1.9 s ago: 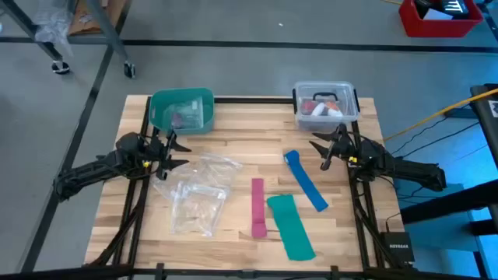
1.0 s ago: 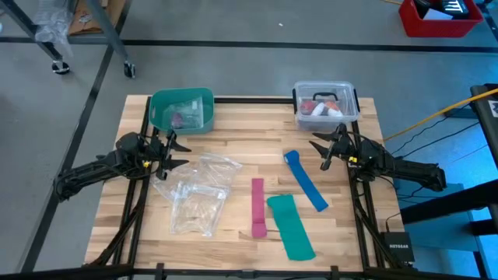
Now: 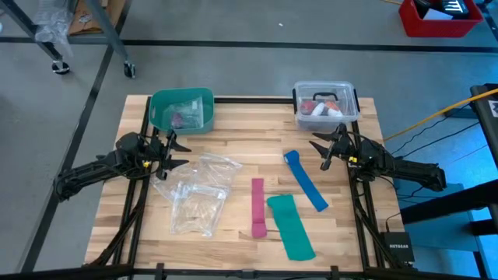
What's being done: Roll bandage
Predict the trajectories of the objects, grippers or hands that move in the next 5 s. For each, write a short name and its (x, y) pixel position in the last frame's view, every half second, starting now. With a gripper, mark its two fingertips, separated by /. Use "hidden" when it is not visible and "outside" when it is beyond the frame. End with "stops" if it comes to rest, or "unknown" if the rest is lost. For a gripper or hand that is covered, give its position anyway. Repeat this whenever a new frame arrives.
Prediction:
robot's left gripper: (192, 152)/(190, 162) (192, 153)/(190, 162) (192, 153)/(190, 162) (192, 153)/(190, 162) (192, 154)/(189, 161) (193, 149)/(191, 156) (193, 147)/(191, 153) stops
robot's right gripper: (309, 141)/(312, 134) (309, 141)/(312, 134) (309, 141)/(312, 134) (310, 139)/(314, 132) (311, 138)/(314, 132) (312, 135)/(312, 134) (303, 133)/(303, 133) (283, 136)/(283, 136) (285, 145)/(285, 145) (290, 150)/(290, 150) (289, 151)/(289, 150)

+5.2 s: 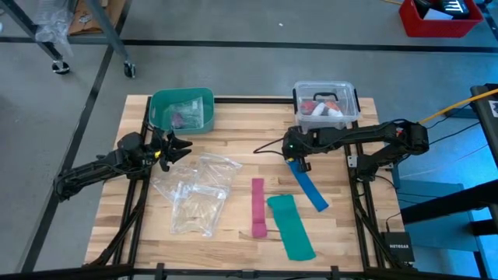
robot's right gripper: (291, 151)/(291, 151) (294, 158)/(294, 158) (301, 175)/(301, 175) (293, 167)/(293, 167) (294, 150)/(294, 150) (294, 158)/(294, 158) (300, 172)/(300, 172) (310, 191)/(310, 191) (303, 182)/(303, 182) (290, 168)/(290, 168) (293, 156)/(293, 156)

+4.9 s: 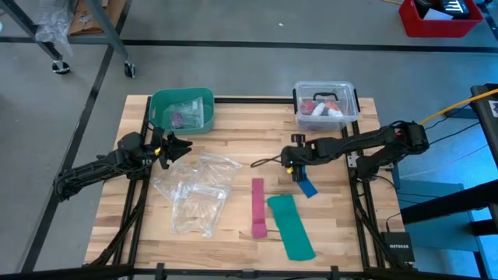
blue elastic bandage: (301, 177) (301, 177) (301, 179) (302, 181) (302, 181) (302, 181) (301, 181) (301, 181) (300, 187) (299, 195) (301, 197)
robot's left gripper: (193, 145)/(192, 150) (193, 145)/(192, 150) (193, 145)/(192, 151) (193, 145)/(193, 150) (193, 144)/(192, 148) (218, 143)/(218, 144) (262, 150)/(262, 150) (284, 157)/(284, 157) (293, 165)/(293, 165) (293, 174)/(293, 174) (293, 191)/(293, 191)
robot's right gripper: (290, 158)/(290, 158) (295, 164)/(295, 164) (304, 183)/(304, 183) (301, 194)/(301, 193) (298, 190)/(298, 190) (306, 188)/(306, 188) (308, 194)/(308, 194) (305, 193)/(305, 193) (304, 203)/(304, 203) (305, 211)/(305, 211) (304, 206)/(304, 206)

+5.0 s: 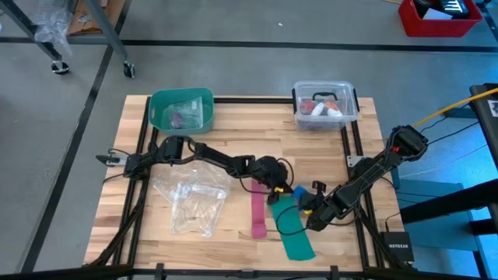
blue elastic bandage: (301, 198) (301, 197) (302, 198) (302, 198) (303, 198) (303, 197) (303, 197) (303, 197) (298, 189) (292, 165) (286, 149)
robot's left gripper: (293, 192)/(293, 192) (299, 187)/(299, 187) (298, 184)/(298, 184) (292, 191)/(290, 198) (296, 187)/(294, 196) (297, 188)/(295, 197) (296, 188)/(294, 197) (298, 187)/(298, 193) (295, 177)/(295, 178) (290, 151)/(290, 151) (281, 136)/(281, 136)
robot's right gripper: (304, 206)/(304, 206) (312, 216)/(312, 216) (313, 215)/(313, 215) (312, 215)/(312, 214) (308, 213)/(308, 212) (304, 209)/(304, 209) (301, 210)/(301, 210) (301, 210)/(301, 210) (298, 200)/(298, 200) (305, 189)/(305, 188) (294, 187)/(293, 177)

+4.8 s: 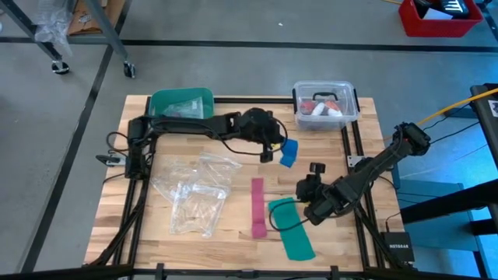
blue elastic bandage: (289, 152) (282, 143) (282, 140) (282, 139) (282, 135) (275, 138) (268, 142) (258, 140) (242, 139) (264, 146) (267, 151)
robot's left gripper: (285, 141)/(285, 141) (278, 132)/(278, 132) (276, 127)/(276, 127) (277, 127)/(277, 127) (277, 125)/(277, 125) (268, 121)/(268, 121) (265, 130)/(265, 130) (255, 128)/(255, 128) (231, 128)/(231, 128) (261, 139)/(261, 139) (266, 141)/(266, 141)
robot's right gripper: (300, 189)/(301, 181) (289, 176)/(289, 169) (288, 164)/(288, 161) (288, 160)/(288, 156) (287, 156)/(287, 146) (287, 162)/(290, 151) (277, 165)/(280, 157) (278, 155)/(281, 147) (303, 149)/(307, 141) (296, 153)/(299, 147) (283, 163)/(285, 156)

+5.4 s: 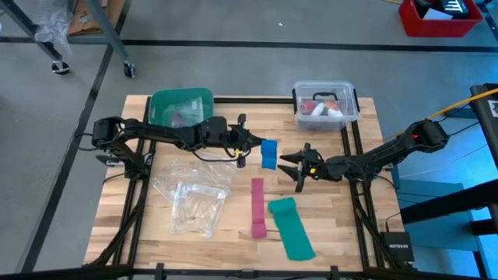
robot's left gripper: (266, 142)/(266, 142) (267, 142)/(267, 142) (267, 142)/(267, 142) (265, 146)/(265, 146) (265, 163)/(265, 163) (268, 161)/(268, 161) (269, 152)/(269, 152) (269, 151)/(269, 151) (269, 151)/(269, 151) (268, 153)/(268, 153) (262, 152)/(262, 152)
robot's right gripper: (278, 166)/(280, 157) (273, 170)/(275, 161) (274, 167)/(274, 166) (278, 152)/(278, 152) (276, 138)/(276, 138) (273, 151)/(273, 151) (271, 166)/(271, 166) (271, 166)/(271, 165) (271, 169)/(271, 166) (271, 166)/(272, 162) (272, 154)/(273, 150)

